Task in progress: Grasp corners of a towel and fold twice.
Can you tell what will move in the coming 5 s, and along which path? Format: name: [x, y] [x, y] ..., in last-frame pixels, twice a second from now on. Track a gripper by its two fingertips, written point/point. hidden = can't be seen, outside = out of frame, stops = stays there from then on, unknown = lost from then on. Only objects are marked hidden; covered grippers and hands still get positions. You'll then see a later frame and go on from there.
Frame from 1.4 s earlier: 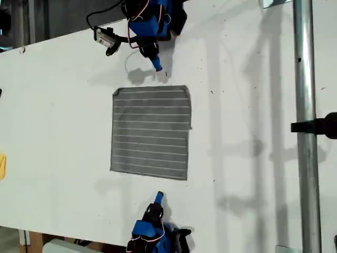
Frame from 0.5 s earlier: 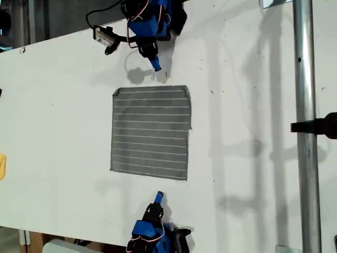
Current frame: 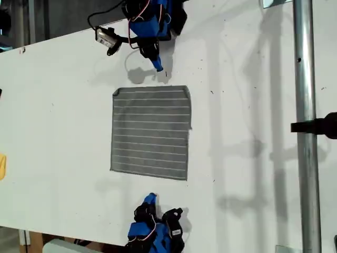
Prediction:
robot's left gripper: [154, 192]/[154, 192] [164, 192]/[171, 202] [163, 193]/[163, 193] [157, 191]/[157, 191] [155, 190]/[155, 193] [156, 191]/[155, 195] [157, 191]/[156, 196] [159, 192]/[158, 197] [158, 190]/[158, 193] [161, 177]/[153, 188] [173, 167]/[166, 179]
robot's right gripper: [158, 67]/[158, 67] [162, 66]/[162, 66] [158, 67]/[158, 67] [147, 75]/[147, 75] [149, 80]/[156, 94] [164, 83]/[175, 98] [169, 89]/[179, 100] [169, 90]/[174, 95] [169, 92]/[170, 93] stops

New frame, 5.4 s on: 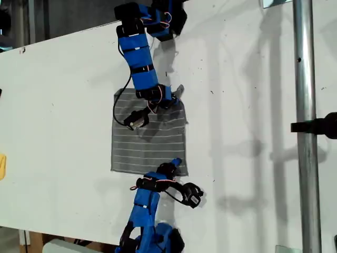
gray striped towel: [150, 132] [151, 132] [168, 134] [147, 134] [137, 134] [137, 133] [137, 133] [138, 133] [138, 133] [137, 134] [137, 138]
robot's left gripper: [178, 166]/[174, 175] [181, 164]/[181, 165] [192, 175]/[192, 175] [151, 171]/[151, 172] [121, 168]/[121, 168] [143, 166]/[143, 166] [139, 179]/[136, 188] [151, 199]/[151, 208] [179, 200]/[179, 201] [179, 197]/[179, 197] [179, 197]/[179, 197]
robot's right gripper: [170, 92]/[171, 93] [171, 91]/[171, 92] [185, 87]/[185, 87] [145, 94]/[145, 94] [121, 92]/[121, 92] [141, 91]/[141, 91] [136, 84]/[140, 92] [148, 61]/[147, 78] [156, 57]/[151, 78] [145, 76]/[141, 96] [139, 97]/[138, 114]

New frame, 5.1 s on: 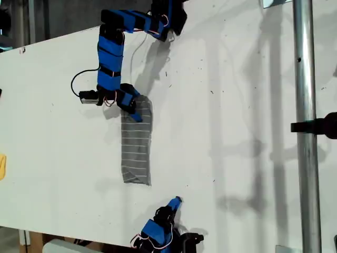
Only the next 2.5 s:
gray striped towel: [136, 140] [141, 107] [143, 112] [145, 117] stops
robot's right gripper: [138, 98]/[137, 113] [141, 73]/[141, 73] [139, 90]/[139, 91] [128, 126]/[128, 142] [128, 82]/[127, 83] [150, 63]/[148, 67]

